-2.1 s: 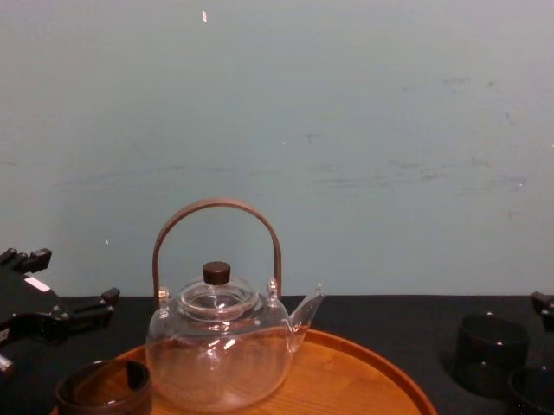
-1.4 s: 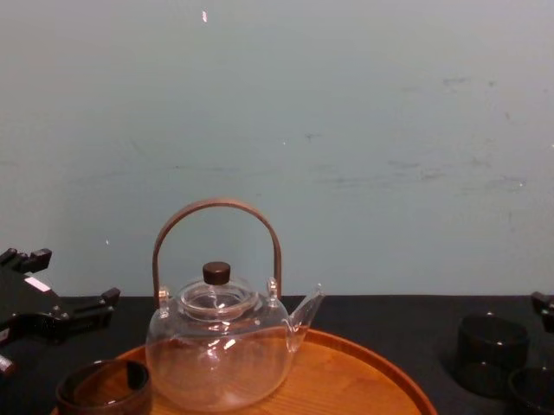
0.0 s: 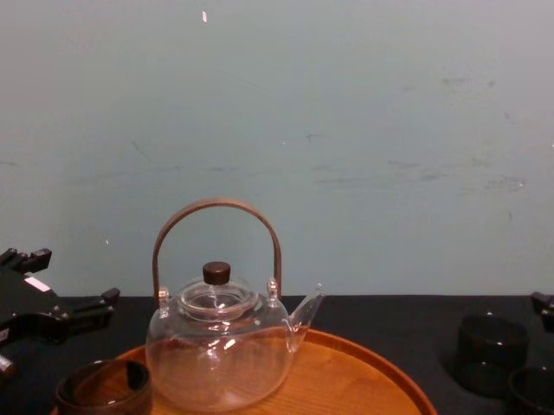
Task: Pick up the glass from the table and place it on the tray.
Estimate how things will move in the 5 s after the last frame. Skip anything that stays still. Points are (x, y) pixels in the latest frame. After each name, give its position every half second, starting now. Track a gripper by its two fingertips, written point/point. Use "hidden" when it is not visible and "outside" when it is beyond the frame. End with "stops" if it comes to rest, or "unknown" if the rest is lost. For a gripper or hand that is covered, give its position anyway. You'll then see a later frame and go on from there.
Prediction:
right gripper: (534, 301)/(552, 266) (534, 301)/(552, 266) (534, 301)/(552, 266) (535, 299)/(552, 265) (539, 299)/(552, 265) (532, 331)/(552, 296) (528, 370)/(552, 331) (540, 382)/(552, 343) outside outside outside

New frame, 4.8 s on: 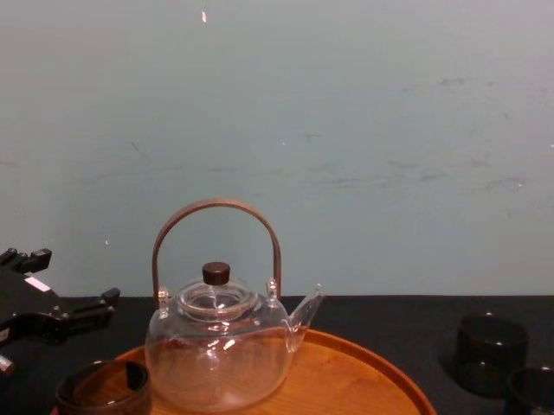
dark tinted glass: (540, 412) (538, 412) (534, 412) (530, 411) (527, 411) (528, 399) (511, 383) (446, 375) (365, 400) (333, 413) (320, 413)
right gripper: outside outside (496, 413)/(552, 382) (493, 413)/(552, 381) (489, 413)/(552, 380) (489, 404)/(548, 370) (471, 389)/(527, 355) (404, 381)/(459, 343) (320, 409)/(377, 366) (289, 413)/(345, 388) (276, 413)/(331, 401)

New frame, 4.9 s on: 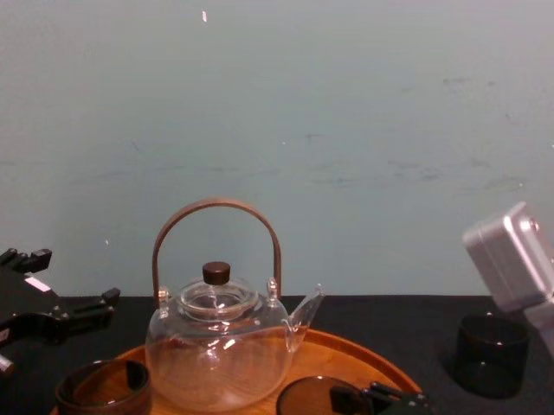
dark tinted glass: (322, 413) (312, 413) (307, 413) stops
right gripper: (278, 413)/(333, 399) (267, 413)/(323, 409) (263, 413)/(320, 413) (258, 413)/(323, 413) (260, 413)/(331, 410) (303, 413)/(371, 396) (404, 413)/(461, 371) (524, 378)/(552, 336) (530, 360)/(552, 321) (523, 347)/(552, 313) (497, 342)/(552, 316)

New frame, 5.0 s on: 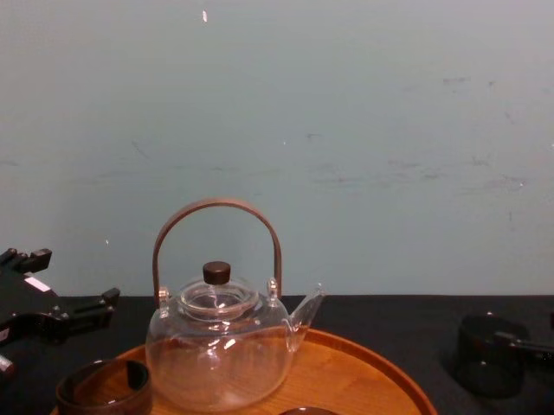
dark tinted glass: (492, 355) (492, 355) (492, 355) (488, 355) (488, 354) (491, 348) (478, 341) (465, 333) (443, 329) (409, 336) (379, 347)
right gripper: (497, 342)/(552, 316) (481, 344)/(536, 320) (465, 346)/(519, 323) (459, 348)/(511, 325) (459, 348)/(511, 326) (463, 339)/(512, 318) (449, 334)/(499, 309) (437, 327)/(487, 299) (416, 324)/(465, 293) (382, 332)/(429, 298) (352, 344)/(398, 309)

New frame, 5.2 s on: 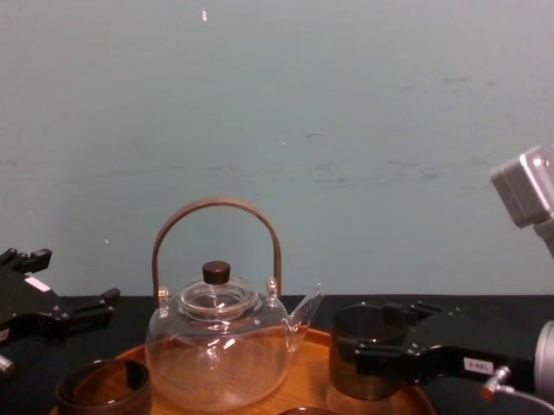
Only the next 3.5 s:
dark tinted glass: (367, 352) (367, 367) (368, 370) (367, 374) (365, 380) stops
right gripper: (340, 348)/(386, 314) (339, 364)/(384, 329) (339, 366)/(386, 330) (342, 361)/(391, 324) (349, 350)/(399, 312) (401, 327)/(453, 290) (458, 310)/(512, 274) (491, 322)/(542, 286)

